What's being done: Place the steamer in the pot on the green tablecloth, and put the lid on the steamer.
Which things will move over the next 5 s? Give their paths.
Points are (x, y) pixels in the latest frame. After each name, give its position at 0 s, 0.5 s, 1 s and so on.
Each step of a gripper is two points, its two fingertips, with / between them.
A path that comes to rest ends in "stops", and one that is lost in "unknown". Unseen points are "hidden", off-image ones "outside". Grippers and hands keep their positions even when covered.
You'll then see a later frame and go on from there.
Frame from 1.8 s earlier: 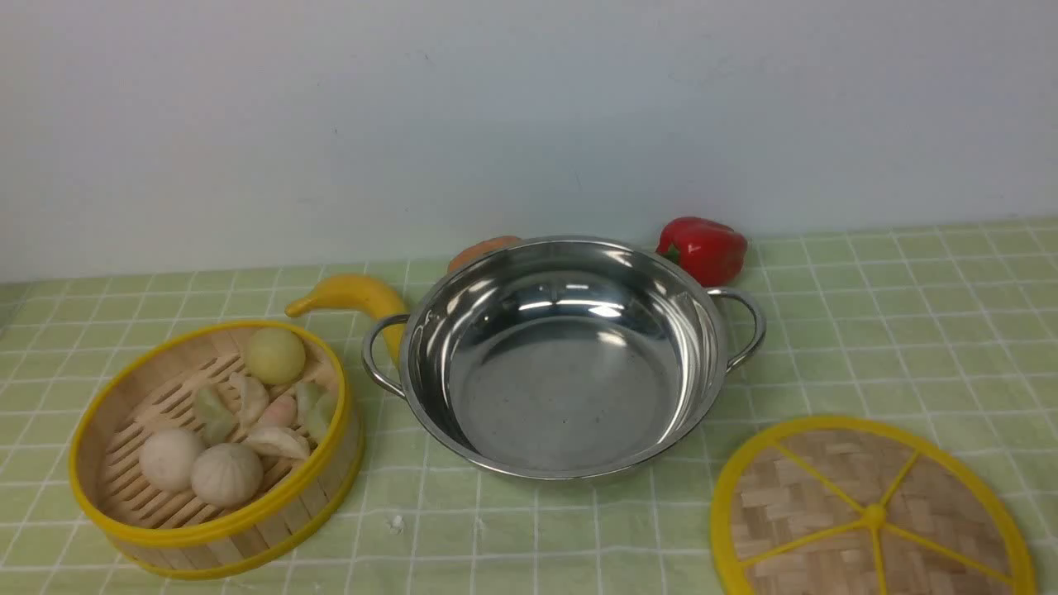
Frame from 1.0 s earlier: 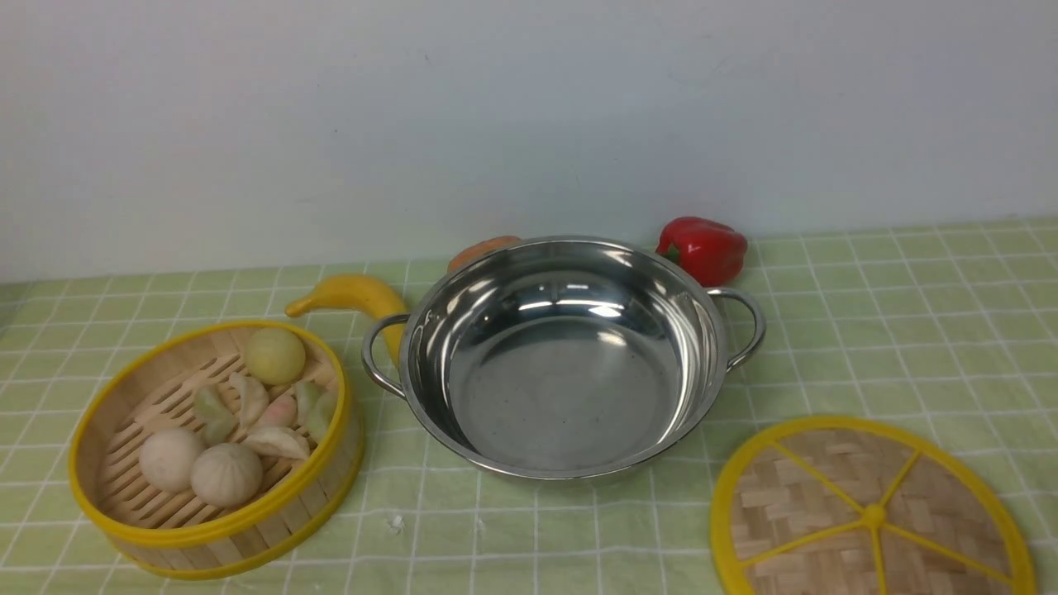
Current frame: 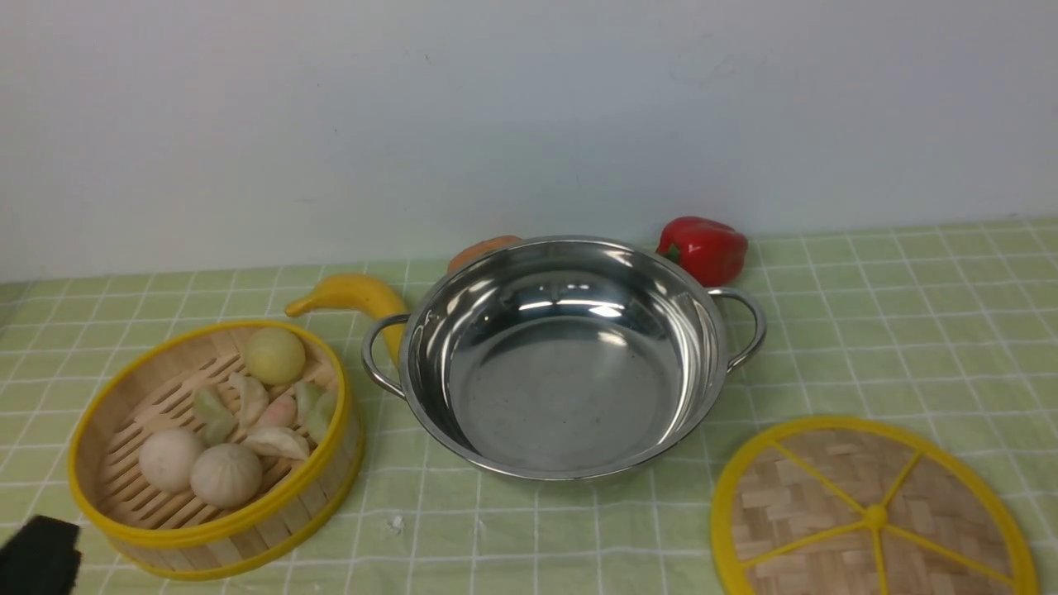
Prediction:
bamboo steamer with dumplings: (217, 448) (217, 448) (217, 448) (217, 448) (217, 448) (172, 387) (240, 265) (473, 256) (529, 312) (562, 355) (562, 355)
robot's left gripper: (61, 556)/(60, 534) outside (73, 299)/(116, 289) (33, 433)/(73, 422) (59, 469)/(95, 461) (63, 442)/(71, 441) outside/(9, 188) (351, 214)/(358, 215) (457, 299)/(463, 300) (459, 317)/(474, 319) (429, 183)/(474, 191)

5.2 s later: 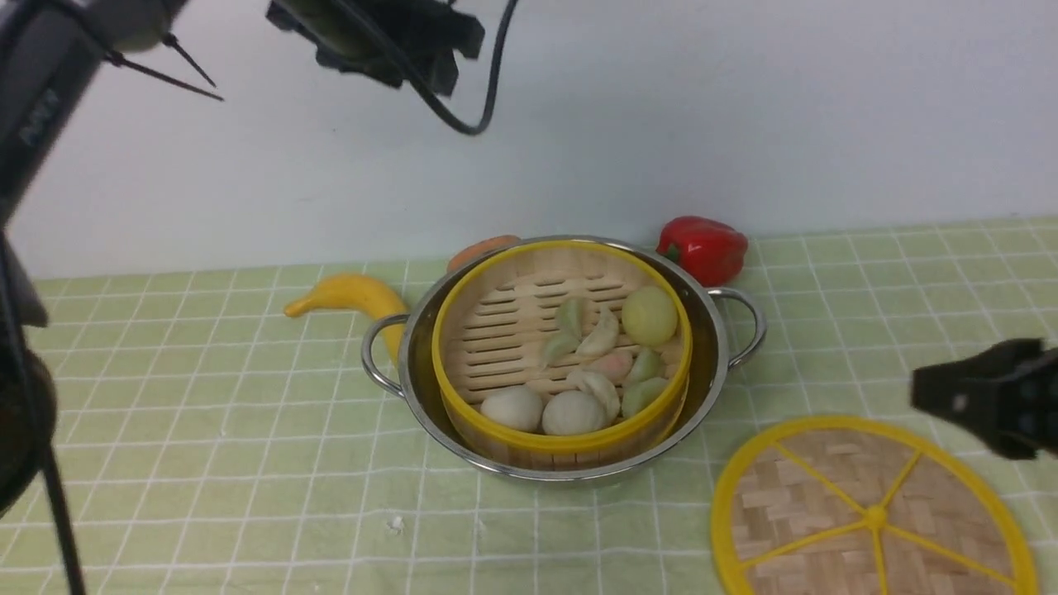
yellow-rimmed woven lid: (875, 524) (875, 524) (875, 524) (875, 524) (884, 481) (788, 314) (596, 273) (580, 311) (570, 331) (562, 336) (558, 336)
robot's left gripper: (406, 74)/(451, 81) outside (164, 223)/(164, 223) (211, 370)/(211, 370) (215, 381)/(215, 381) (219, 401)/(219, 401) (226, 423)/(226, 423) stops
robot's right gripper: (934, 384)/(969, 386) (891, 461)/(926, 453) (885, 480)/(919, 473) (848, 520)/(879, 512) (891, 525)/(912, 518) (813, 182)/(837, 176) (571, 262)/(589, 254) (573, 291)/(590, 282) (562, 301)/(578, 291) (551, 300)/(566, 290) (545, 303)/(560, 293)

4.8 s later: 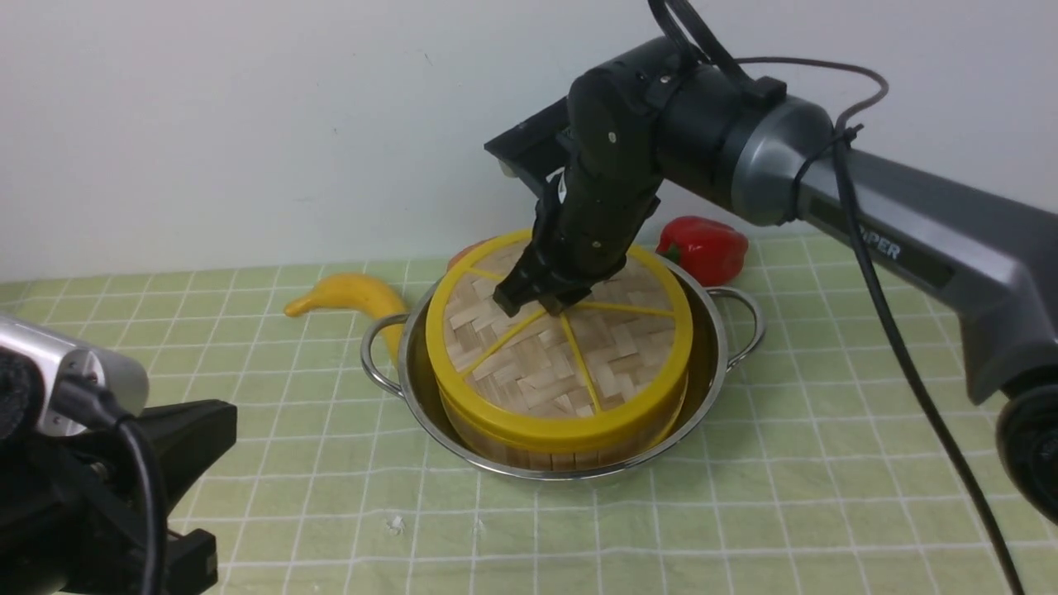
robot's left gripper: (224, 422)/(228, 424) (224, 422)/(228, 424) (224, 422)/(228, 424) (220, 408)/(224, 409) (220, 407)/(224, 409) (219, 406)/(223, 408) (219, 404)/(223, 406) (216, 400)/(224, 403) (213, 399)/(227, 404) (188, 399)/(208, 408) (41, 593)/outside
robot's right gripper: (548, 302)/(564, 291) (544, 305)/(559, 295) (520, 292)/(556, 270) outside (761, 163)/(761, 163) (786, 408)/(788, 407) (906, 334)/(912, 331) outside outside outside outside

